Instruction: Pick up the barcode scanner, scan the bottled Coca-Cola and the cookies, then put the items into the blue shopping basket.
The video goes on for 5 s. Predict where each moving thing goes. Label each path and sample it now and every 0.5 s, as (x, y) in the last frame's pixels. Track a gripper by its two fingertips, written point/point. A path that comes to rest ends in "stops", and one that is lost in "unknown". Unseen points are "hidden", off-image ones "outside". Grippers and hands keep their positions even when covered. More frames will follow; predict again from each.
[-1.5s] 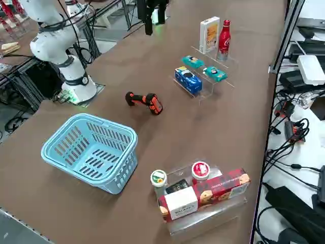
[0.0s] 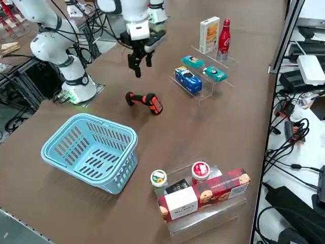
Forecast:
orange and black barcode scanner: (146, 102) (146, 102) (146, 102) (146, 102) (145, 103) (149, 98) (156, 84) (172, 48) (182, 42) (189, 46) (194, 49)
gripper: (138, 77)/(149, 67) (132, 89)/(143, 79) (132, 96)/(142, 86) (134, 106)/(144, 96) (138, 106)/(143, 101) (141, 105)/(145, 100) (148, 92)/(153, 87) (165, 53)/(169, 46) (175, 42)/(178, 33) (182, 48)/(185, 39) (187, 52)/(189, 44)

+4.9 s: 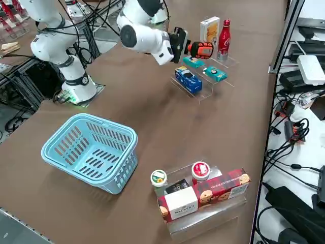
orange and black barcode scanner: (194, 49) (195, 51) (195, 53) (196, 54) (196, 54) (195, 54) (195, 54) (190, 53) (185, 51) (181, 51) (180, 55)
gripper: (186, 51)/(189, 43) (186, 56)/(188, 47) (188, 57)/(189, 48) (189, 56)/(191, 48) (190, 55)/(191, 47) (189, 56)/(190, 48) (189, 56)/(190, 48) (183, 55)/(184, 47) (176, 52)/(177, 45) (175, 51)/(176, 43) (173, 56)/(174, 48)

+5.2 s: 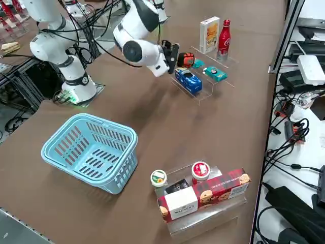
orange and black barcode scanner: (179, 58) (169, 68) (160, 78) (156, 87) (154, 93) (152, 97) (150, 101) stops
gripper: (170, 62)/(172, 53) (160, 76)/(163, 69) (155, 79)/(159, 74) (151, 88)/(155, 83) (148, 94)/(152, 91) (146, 98)/(150, 95) (144, 102)/(148, 98) (142, 104)/(147, 100) (142, 103)/(152, 95) (152, 87)/(163, 79) (171, 42)/(180, 33)

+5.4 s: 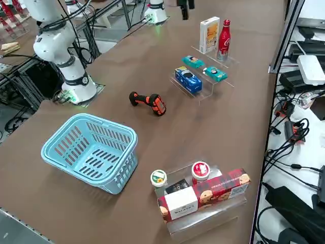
red Coca-Cola bottle: (224, 42) (224, 42) (224, 42) (224, 42) (224, 42) (224, 42) (224, 42) (224, 42) (210, 44) (191, 48) (173, 51)
gripper: (185, 19)/(192, 9) (212, 27)/(215, 16) (221, 26)/(223, 16) (224, 23)/(225, 12) (227, 26)/(227, 16) (230, 28)/(229, 19) (230, 29)/(229, 22) (231, 28)/(230, 25) (226, 31)/(225, 28) (211, 23)/(211, 19) (179, 39)/(179, 34)

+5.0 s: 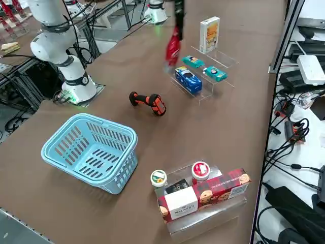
red Coca-Cola bottle: (173, 51) (122, 84) (110, 115) (97, 145) (91, 162) (91, 164) stops
gripper: (179, 39)/(179, 34) (126, 71)/(127, 65) (87, 107)/(89, 100) (84, 144)/(87, 137) (88, 159)/(91, 152) (87, 163)/(92, 147) (92, 154)/(98, 133) (125, 108)/(126, 90) (165, 43)/(166, 31) (183, 26)/(183, 16) (199, 16)/(194, 9)

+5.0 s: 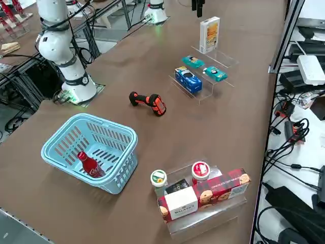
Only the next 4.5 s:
white and orange cookie box: (210, 35) (210, 35) (210, 35) (210, 35) (203, 36) (189, 37) (175, 38) (120, 80) (98, 111) (89, 132)
gripper: (199, 16)/(194, 9) (209, 19)/(201, 14) (213, 21)/(204, 16) (214, 25)/(207, 21) (213, 25)/(210, 23) (208, 21)/(205, 19) (176, 28)/(175, 22) (120, 72)/(122, 65) (77, 110)/(81, 103) (86, 128)/(90, 121)

